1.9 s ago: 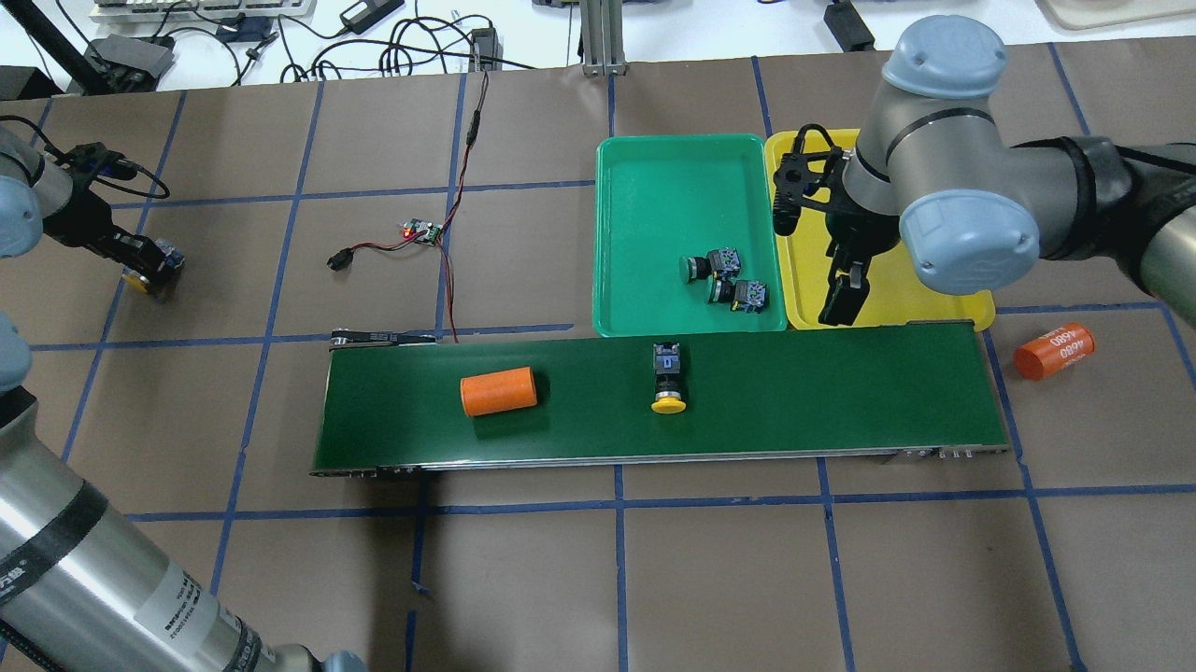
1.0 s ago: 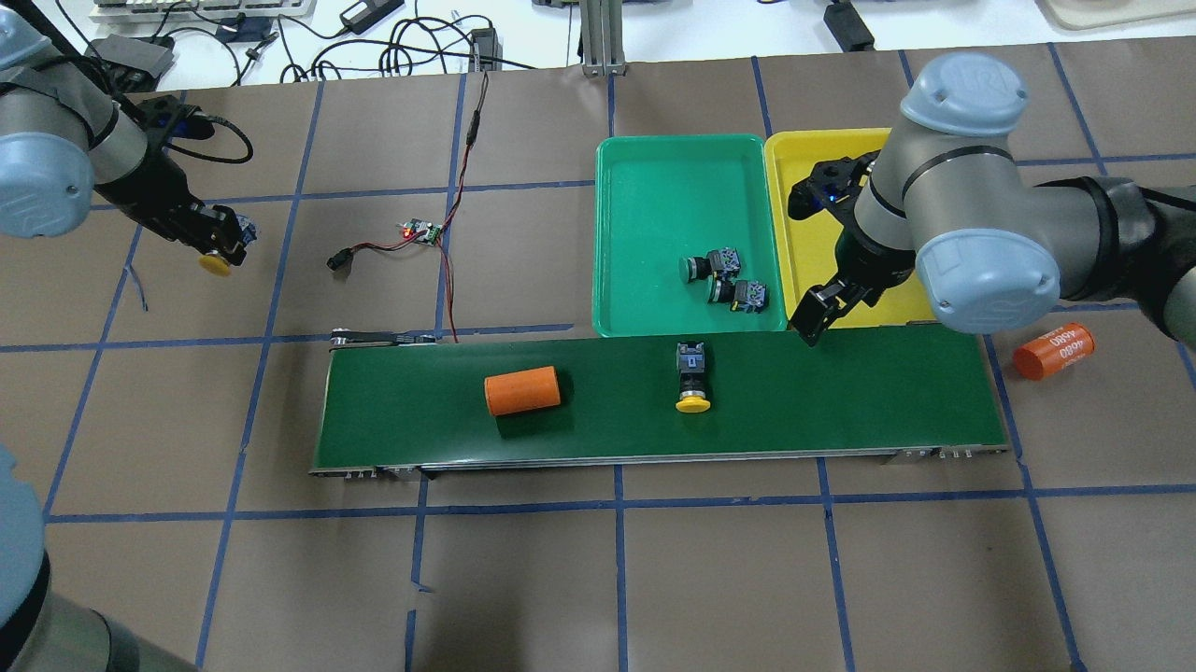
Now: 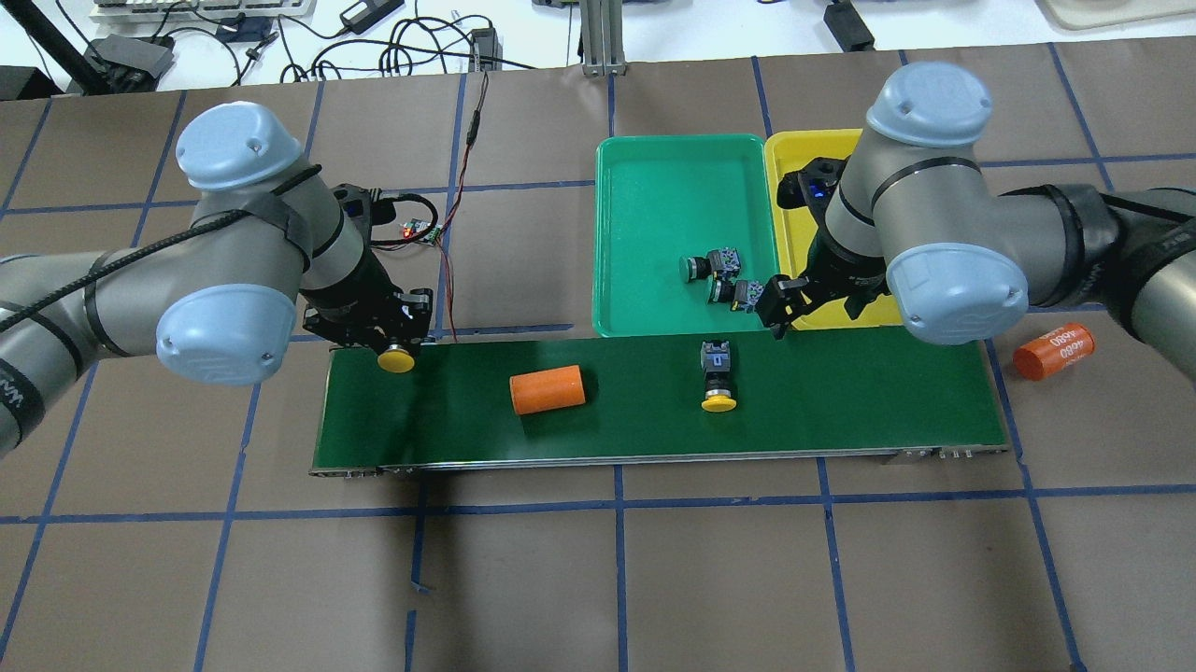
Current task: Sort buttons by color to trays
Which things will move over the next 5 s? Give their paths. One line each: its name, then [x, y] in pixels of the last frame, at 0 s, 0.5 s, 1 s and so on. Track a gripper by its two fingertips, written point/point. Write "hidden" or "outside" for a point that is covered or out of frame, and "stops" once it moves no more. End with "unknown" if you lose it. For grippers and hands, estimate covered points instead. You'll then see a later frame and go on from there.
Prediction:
yellow push button: [718, 375] [731, 375] [747, 375] [760, 375] [778, 350] [801, 261] [816, 236] [809, 245] hidden hidden [809, 245]
yellow push button: [396, 342] [415, 377] [431, 379] [445, 379] [458, 379] [472, 377] [488, 377] [501, 377] [516, 376] [530, 375] [544, 375]
plain orange cylinder: [548, 390] [561, 388] [576, 388] [590, 388] [606, 387] [620, 386] [634, 386] [649, 385] [664, 385] [679, 384] [693, 383]
robot's left gripper: [390, 354]/[415, 350] [400, 385]/[427, 382] [369, 365]/[439, 356] [321, 306]/[406, 295] [264, 266]/[358, 255] [257, 223]/[350, 212] [255, 203]/[347, 192] [237, 215]/[331, 201] stops
robot's right gripper: [777, 330]/[846, 314] [741, 333]/[808, 312] [722, 341]/[789, 321] [730, 363]/[784, 351] [754, 340]/[779, 335] [778, 243]/[803, 239] [800, 221]/[826, 218] [789, 218]/[855, 209] [804, 248]/[880, 233] [825, 308]/[906, 288] [817, 362]/[895, 341]

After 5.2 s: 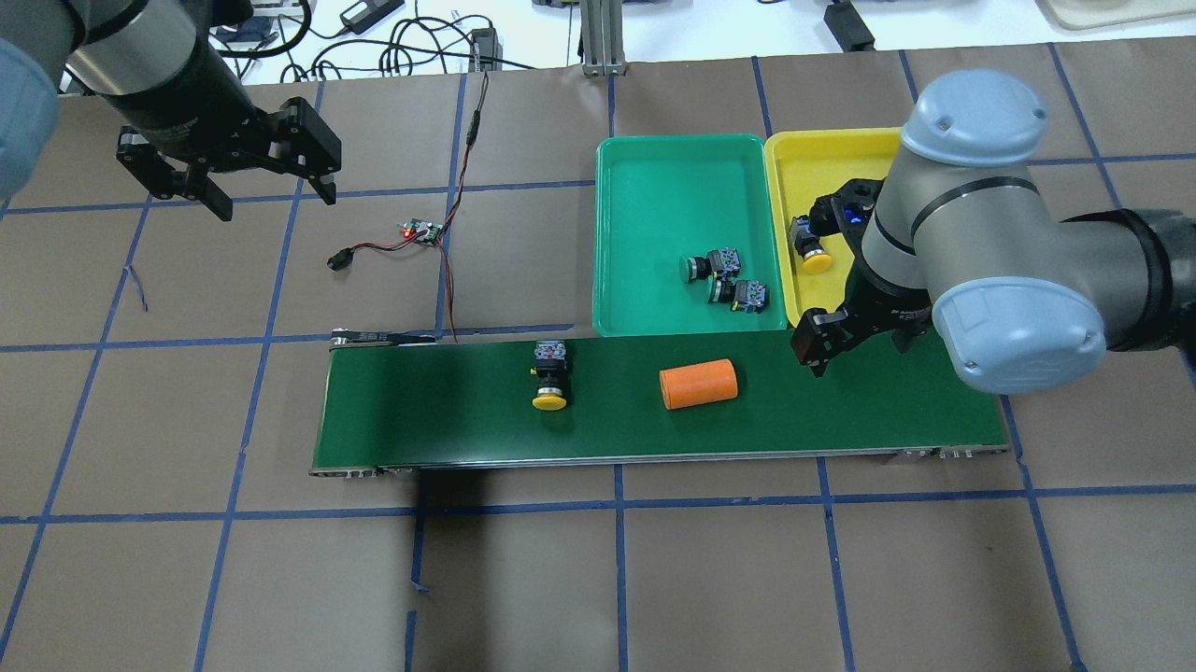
yellow push button: [549, 375] [564, 374] [579, 373] [592, 373] [606, 373] [619, 373] [632, 372] [645, 371] [659, 371] [672, 371] [686, 370]
plain orange cylinder: [699, 383] [714, 383] [728, 383] [742, 382] [755, 381] [769, 381] [783, 381] [796, 380] [810, 379] [824, 379] [838, 378]
robot's right gripper: [816, 367]/[894, 346] [815, 367]/[892, 347] [814, 364]/[891, 344] [810, 351]/[887, 332] [810, 349]/[886, 330] [809, 348]/[885, 330] [799, 341]/[878, 332] stops

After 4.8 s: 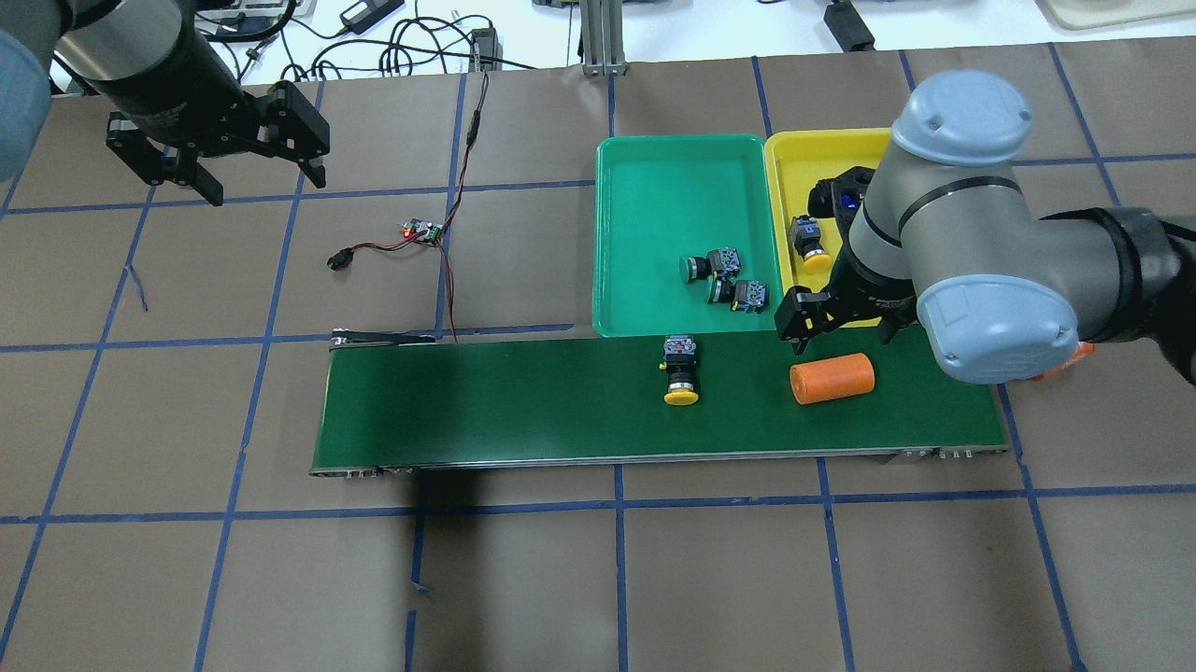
yellow push button: [680, 370] [694, 370] [708, 369] [721, 368] [734, 368] [747, 368] [760, 368] [776, 360] [801, 312] [826, 264] [842, 239]
plain orange cylinder: [832, 379] [846, 378] [861, 377] [874, 377] [888, 376] [902, 375] [915, 375] [929, 375] [944, 374] [958, 372] [976, 372]
robot's right gripper: [798, 345]/[877, 337] [798, 345]/[876, 337] [798, 345]/[876, 337] [798, 345]/[877, 337] [795, 345]/[872, 338] [757, 333]/[831, 325] [742, 338]/[813, 328] [745, 361]/[810, 351] [768, 346]/[800, 341] [796, 253]/[828, 248] [824, 230]/[858, 226]

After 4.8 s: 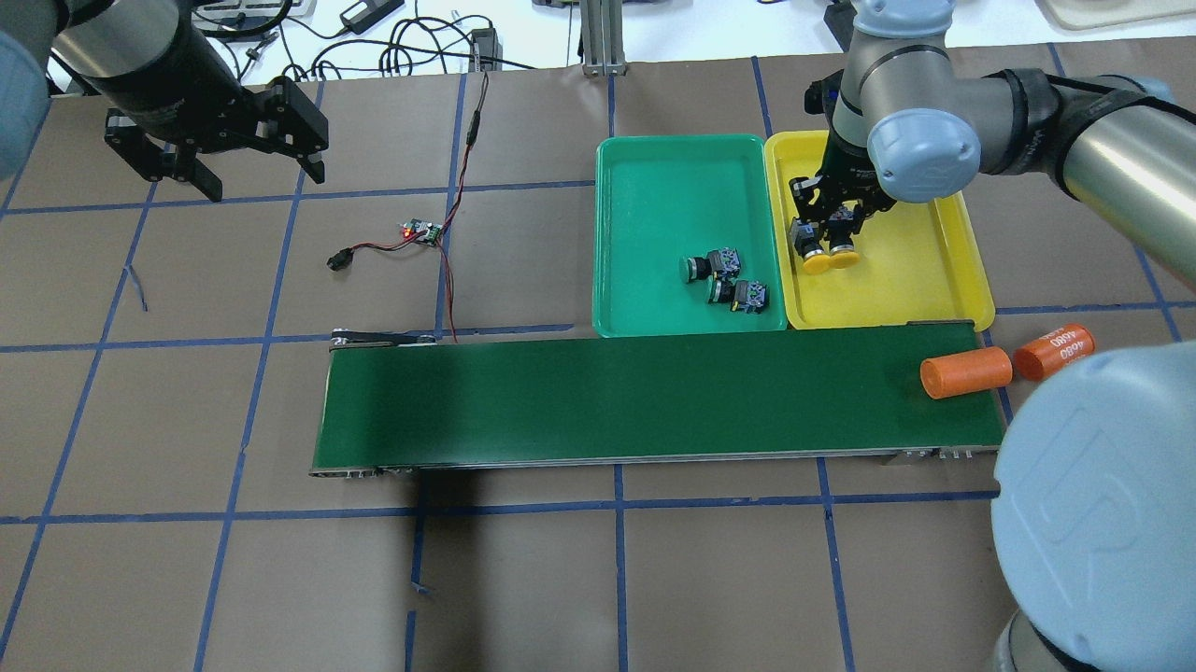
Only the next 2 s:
plain orange cylinder: [966, 371] [990, 374] [1013, 376] [1037, 384] [1056, 396]
robot's right gripper: [819, 232]/[852, 228] [805, 213]/[870, 206] [800, 172]/[882, 158] [831, 179]/[933, 166] [833, 202]/[938, 196]

